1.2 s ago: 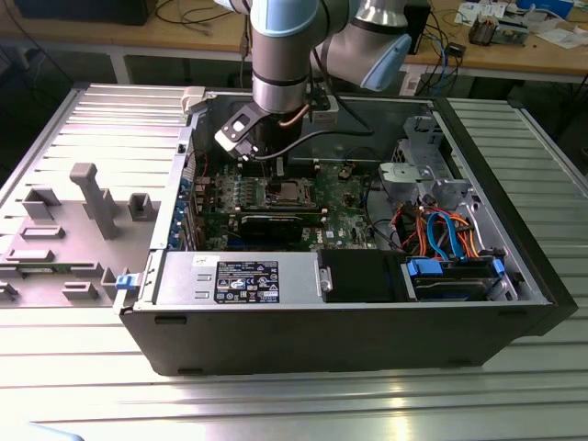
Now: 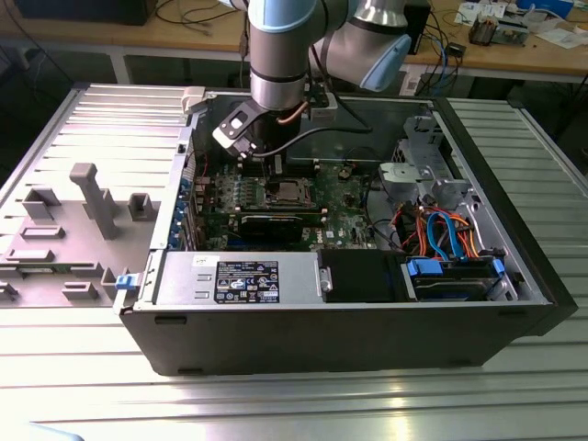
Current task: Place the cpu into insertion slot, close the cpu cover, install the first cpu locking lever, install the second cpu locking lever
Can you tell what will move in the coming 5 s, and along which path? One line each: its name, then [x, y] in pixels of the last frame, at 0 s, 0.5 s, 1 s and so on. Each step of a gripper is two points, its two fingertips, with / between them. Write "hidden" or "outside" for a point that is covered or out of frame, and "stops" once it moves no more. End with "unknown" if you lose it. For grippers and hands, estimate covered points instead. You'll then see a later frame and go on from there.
gripper: [271, 199]/[270, 199] [270, 201]/[270, 201] [270, 199]/[270, 199] [272, 199]/[272, 199] [272, 200]/[272, 200] [272, 200]/[272, 199] [279, 200]/[279, 199] [288, 200]/[288, 200] stops

